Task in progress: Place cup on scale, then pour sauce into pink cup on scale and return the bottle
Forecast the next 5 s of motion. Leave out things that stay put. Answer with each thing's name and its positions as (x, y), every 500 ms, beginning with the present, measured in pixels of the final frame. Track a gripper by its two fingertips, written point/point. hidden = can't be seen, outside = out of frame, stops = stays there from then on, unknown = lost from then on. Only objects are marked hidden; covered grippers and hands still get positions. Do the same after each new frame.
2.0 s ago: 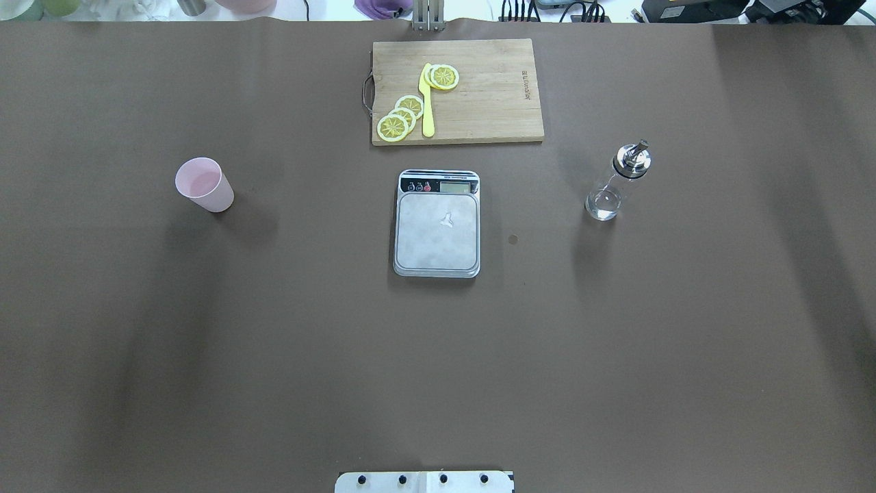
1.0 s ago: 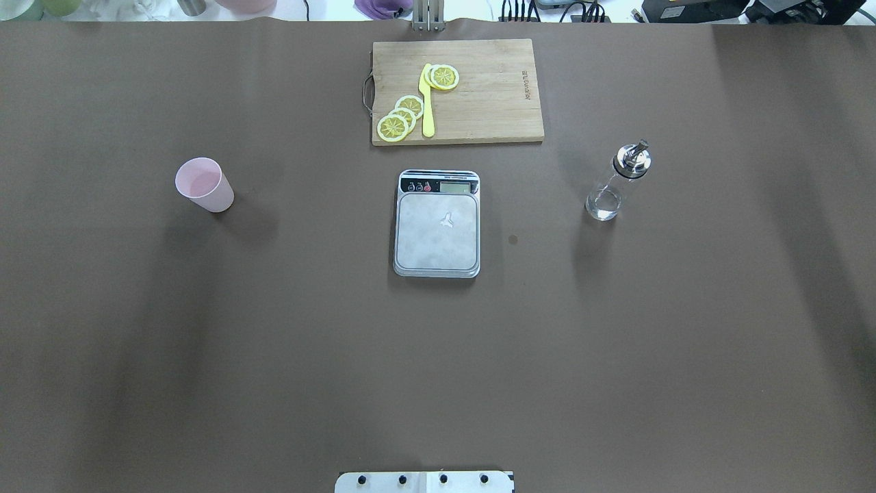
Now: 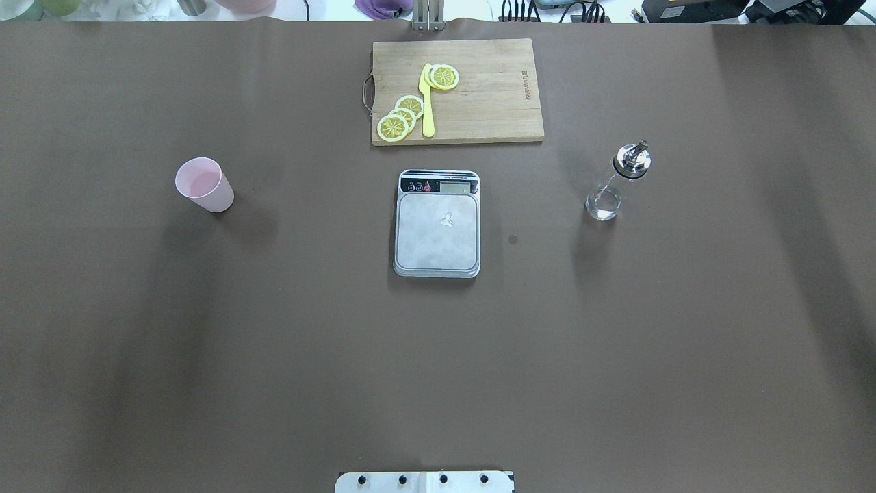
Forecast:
robot's left gripper: outside outside outside outside outside outside/(38, 99) (97, 157)/(152, 148) (134, 173)/(180, 165) (153, 184)/(193, 178) (164, 184)/(196, 179) (176, 184)/(188, 182)

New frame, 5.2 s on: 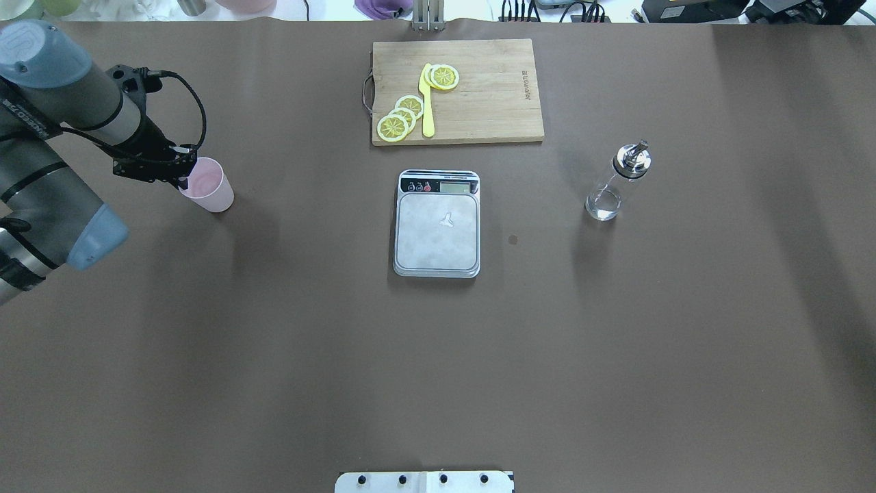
pink plastic cup: (207, 185) (225, 168) (247, 154) (317, 174) (386, 194) (432, 211) stops
robot's left gripper: (181, 183)/(186, 182) (186, 174)/(187, 174) (224, 153)/(226, 152) (323, 171)/(324, 170) (399, 198)/(400, 197) (408, 217)/(409, 216) (411, 224)/(412, 223) (406, 228)/(420, 218) (381, 220)/(429, 190) (327, 208)/(382, 178) (311, 202)/(366, 171)
robot's right gripper: outside outside outside outside outside outside outside outside outside outside (830, 134)/(872, 110)

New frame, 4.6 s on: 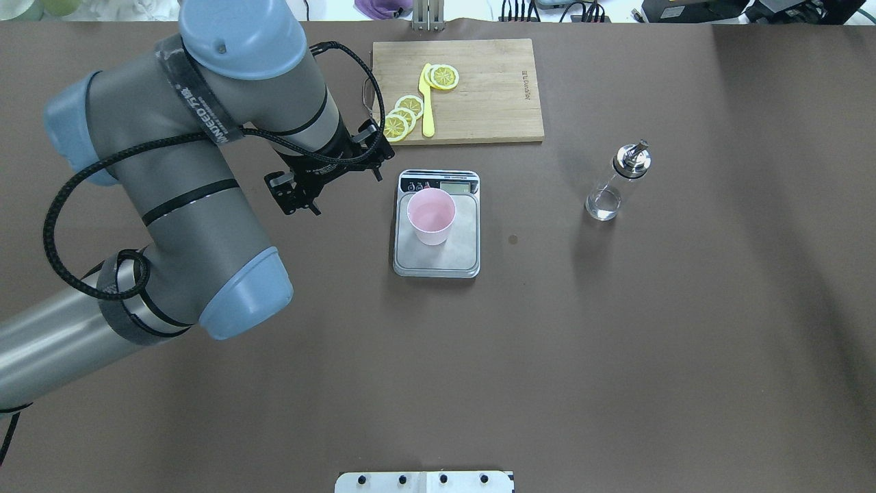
robot's left gripper: (319, 207)/(375, 177) (310, 201)/(365, 170) (305, 197)/(360, 166) stops
robot's right gripper: outside (789, 136)/(832, 113) (658, 169)/(704, 145) (643, 191)/(693, 163) (650, 216)/(697, 187) (640, 220)/(686, 192) (631, 218)/(675, 194) (610, 212)/(655, 189) (602, 203)/(647, 181) (603, 203)/(648, 182) (594, 200)/(637, 180)

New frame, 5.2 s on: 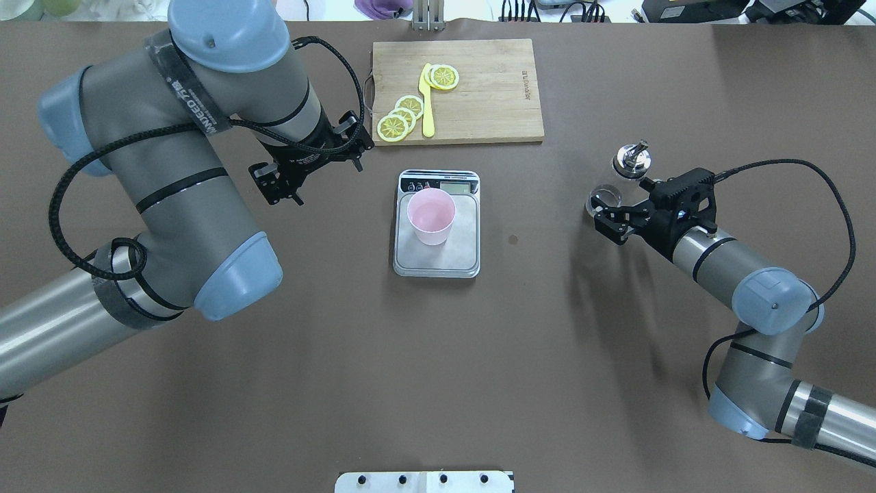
clear glass bottle with metal spout: (617, 182) (617, 182) (617, 182) (617, 182) (617, 182) (617, 182) (617, 182) (624, 169) (610, 141) (584, 111) (567, 108)
robot's left gripper: (301, 197)/(355, 167) (301, 197)/(355, 167) (301, 197)/(355, 167) (301, 198)/(355, 168) (301, 199)/(355, 169) (303, 199)/(356, 169) (303, 199)/(356, 170) (304, 200)/(357, 170) (300, 193)/(354, 163) (255, 150)/(312, 121) (151, 120)/(213, 103)
robot's right gripper: (592, 199)/(634, 179) (589, 197)/(631, 177) (592, 193)/(634, 174) (591, 191)/(631, 173) (588, 189)/(627, 171) (590, 188)/(625, 171) (593, 185)/(623, 171) (601, 173)/(631, 156) (587, 147)/(618, 129) (564, 121)/(597, 100) (555, 114)/(587, 88)

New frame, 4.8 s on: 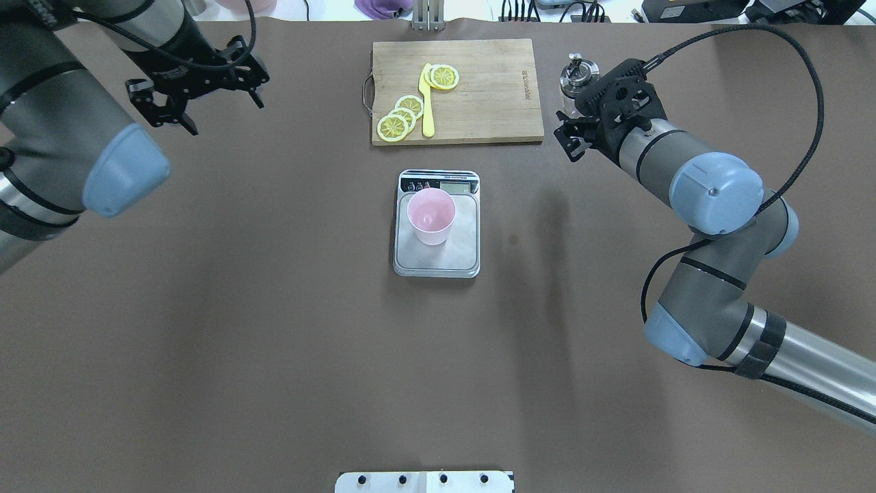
clear glass bottle with metal spout: (574, 100) (559, 118) (544, 135) (536, 147) (539, 146) (528, 153) (526, 155) (523, 157) stops
robot's left gripper: (200, 129)/(259, 105) (99, 111)/(163, 104) (39, 107)/(105, 107) (22, 108)/(88, 109) (19, 109)/(86, 109) (13, 107)/(80, 107) stops
robot's right gripper: (560, 115)/(593, 90) (545, 121)/(575, 92) (514, 157)/(541, 128) (527, 156)/(547, 125) (532, 153)/(547, 123) (525, 160)/(535, 132) (523, 157)/(528, 131) (525, 159)/(526, 135) (525, 161)/(523, 137) stops

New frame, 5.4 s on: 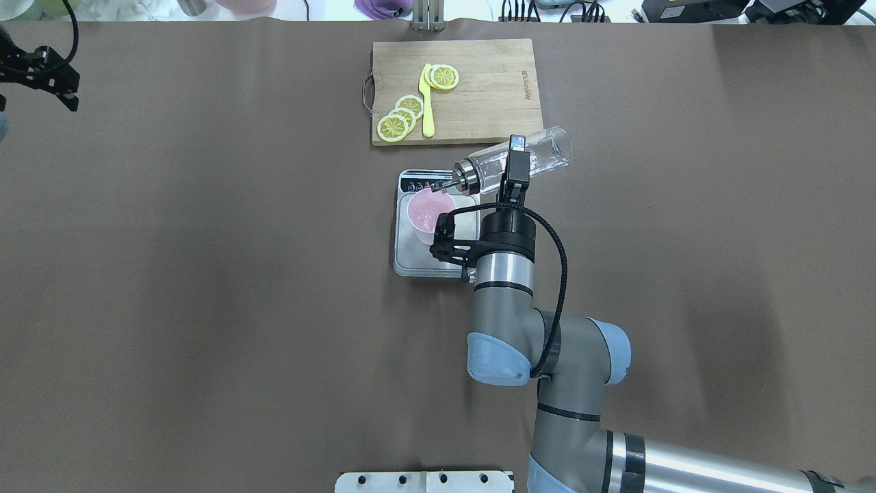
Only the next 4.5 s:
clear glass bottle with metal spout: (509, 162) (508, 144) (511, 126) (554, 108) (610, 87) (657, 82) (679, 99) (687, 112) (688, 123) (688, 134)
robot's left gripper: (5, 104)/(72, 105) (6, 101)/(73, 102) (6, 97)/(74, 98) (2, 89)/(70, 90) outside/(11, 82) outside outside outside stops
robot's right gripper: (509, 162)/(516, 137) (498, 155)/(515, 129) (507, 130)/(536, 102) (542, 113)/(580, 90) (593, 91)/(633, 72) (632, 88)/(671, 75) (654, 99)/(690, 94) (668, 113)/(703, 110) (670, 127)/(705, 124) (664, 135)/(698, 131)

